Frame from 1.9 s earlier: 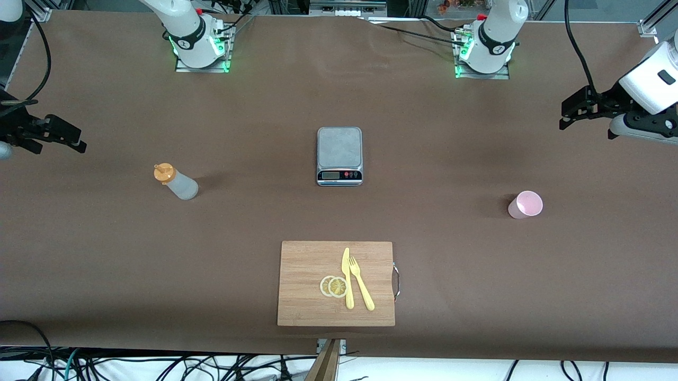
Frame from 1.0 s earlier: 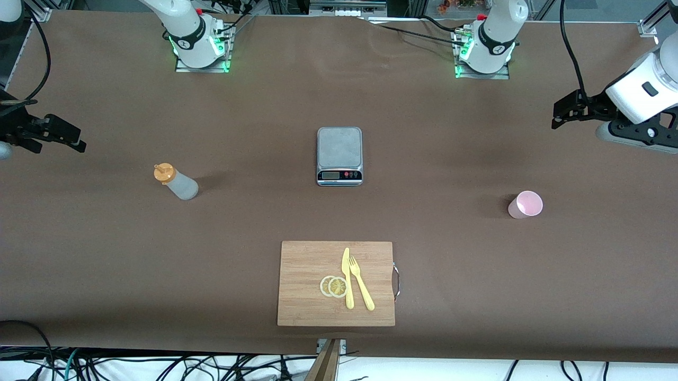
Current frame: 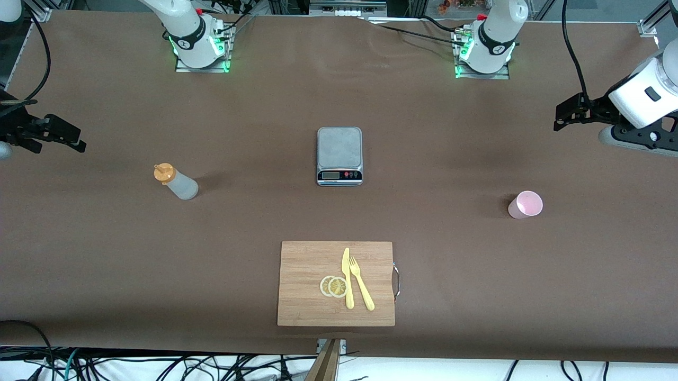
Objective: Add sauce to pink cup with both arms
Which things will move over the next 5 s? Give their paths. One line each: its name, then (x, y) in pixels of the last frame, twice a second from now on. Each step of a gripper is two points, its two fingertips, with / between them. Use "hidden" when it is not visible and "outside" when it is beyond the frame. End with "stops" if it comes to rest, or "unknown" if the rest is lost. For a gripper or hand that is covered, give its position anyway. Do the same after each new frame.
pink cup: (525, 204) (525, 204) (525, 204) (525, 204) (525, 204) (525, 204) (525, 202) (524, 195) (463, 168) hidden hidden
robot's left gripper: (557, 127)/(600, 135) (560, 148)/(601, 154) (558, 185)/(594, 193) (538, 200)/(569, 209) (531, 197)/(559, 205) (529, 201)/(553, 208) (535, 204)/(538, 204) (537, 198)/(538, 198) (477, 172)/(478, 172) (391, 142)/(392, 143) (354, 131)/(355, 131)

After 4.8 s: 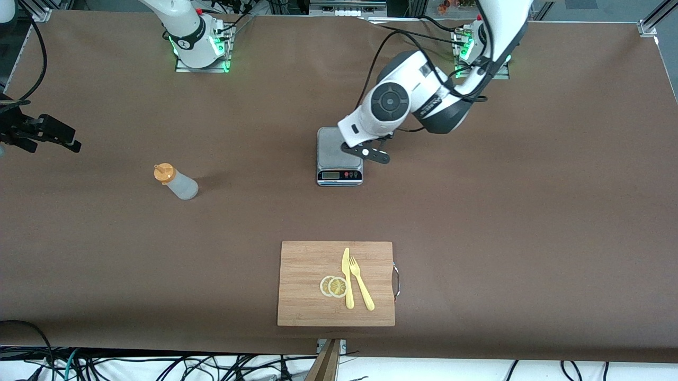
robot's left gripper: (365, 130)/(366, 131) (350, 137)/(351, 137) (350, 138)/(351, 138) (349, 141)/(353, 142) (341, 139)/(365, 143) (351, 104)/(385, 109) (419, 104)/(460, 106) (536, 124)/(579, 128) (551, 126)/(593, 131) stops
robot's right gripper: (36, 148)/(77, 148) (32, 148)/(73, 149) (30, 149)/(71, 150) (30, 154)/(73, 148) (49, 169)/(85, 149) (64, 172)/(89, 146) (91, 178)/(104, 147) (120, 186)/(124, 155) (144, 196)/(148, 167) (160, 198)/(163, 170) (176, 200)/(177, 172)

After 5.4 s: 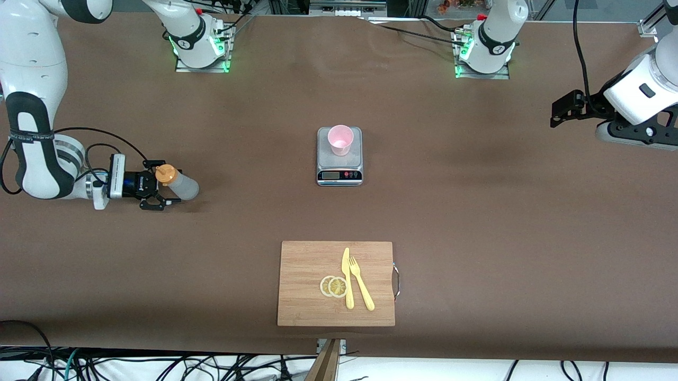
sauce bottle with orange cap: (177, 182) (178, 186) (177, 187) (180, 193) (206, 190) (240, 177) (270, 160) (287, 149) (292, 141) (291, 138) (293, 134)
robot's right gripper: (181, 199)/(182, 173) (186, 192)/(186, 177) (184, 192)/(184, 180) (188, 198)/(189, 187) (209, 198)/(210, 187) (239, 188)/(240, 176) (272, 167)/(273, 156) (290, 153)/(292, 142) (291, 148)/(292, 137) (288, 144)/(289, 133) (289, 139)/(290, 128)

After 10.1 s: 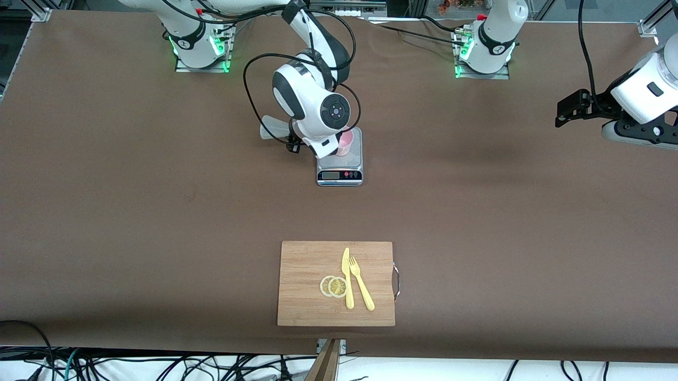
sauce bottle with orange cap: (297, 132) (295, 133) (264, 149) (214, 160) (168, 159) (138, 163) (144, 178) (158, 184) (167, 186) stops
robot's right gripper: (288, 139)/(290, 127) (288, 141)/(291, 129) (261, 152)/(264, 138) (210, 165)/(211, 150) (171, 167)/(171, 152) (148, 170)/(148, 156) (152, 183)/(153, 169) (167, 190)/(168, 177) (174, 192)/(175, 178) (164, 201)/(167, 176) (149, 196)/(152, 169)

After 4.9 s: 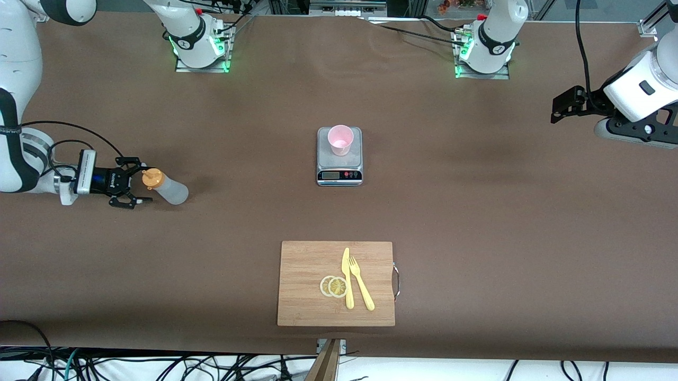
robot's right gripper: (152, 198)/(155, 170) (107, 182)/(109, 153) (76, 168)/(81, 134) (61, 167)/(76, 133) (31, 155)/(66, 132) (16, 142)/(61, 133) (28, 133)/(72, 128) (30, 136)/(72, 130) (46, 131)/(86, 128) (27, 124)/(72, 122) (26, 125)/(71, 124)

